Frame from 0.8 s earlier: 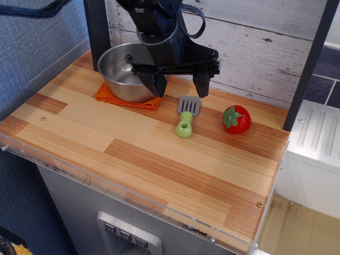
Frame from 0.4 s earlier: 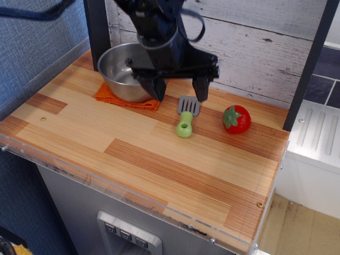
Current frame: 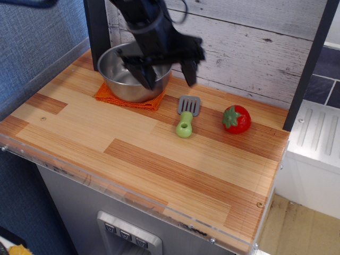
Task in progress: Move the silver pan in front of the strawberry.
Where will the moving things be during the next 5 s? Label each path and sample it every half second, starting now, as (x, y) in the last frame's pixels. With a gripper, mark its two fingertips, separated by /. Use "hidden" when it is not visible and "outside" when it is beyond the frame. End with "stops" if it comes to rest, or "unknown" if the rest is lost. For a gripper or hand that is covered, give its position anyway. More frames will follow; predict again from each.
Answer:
silver pan: (134, 72) (134, 72) (134, 72) (134, 72) (133, 73) (126, 75) (117, 78) (107, 75) (127, 89) (160, 115) (189, 152)
orange folded cloth: (133, 87) (133, 87) (133, 87) (133, 87) (133, 87) (131, 88) (128, 89) stops
black robot gripper: (150, 89)/(192, 86) (147, 81)/(184, 82) (143, 73)/(176, 78) (142, 80)/(174, 90) (148, 94)/(171, 103) (151, 93)/(161, 97) (146, 87)/(153, 90) (140, 81)/(146, 82) (163, 99)/(170, 101) (197, 137)/(203, 140) (220, 183)/(227, 187)

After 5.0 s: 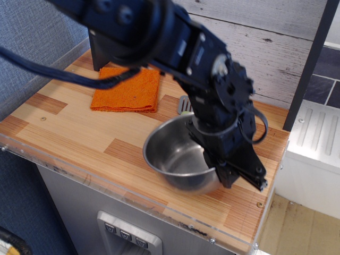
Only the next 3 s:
black robot gripper: (220, 183)/(227, 187) (218, 188)/(225, 193) (212, 188)/(227, 199) (201, 178)/(234, 204) (184, 140)/(225, 165) (174, 120)/(218, 143) (168, 108)/(214, 130)

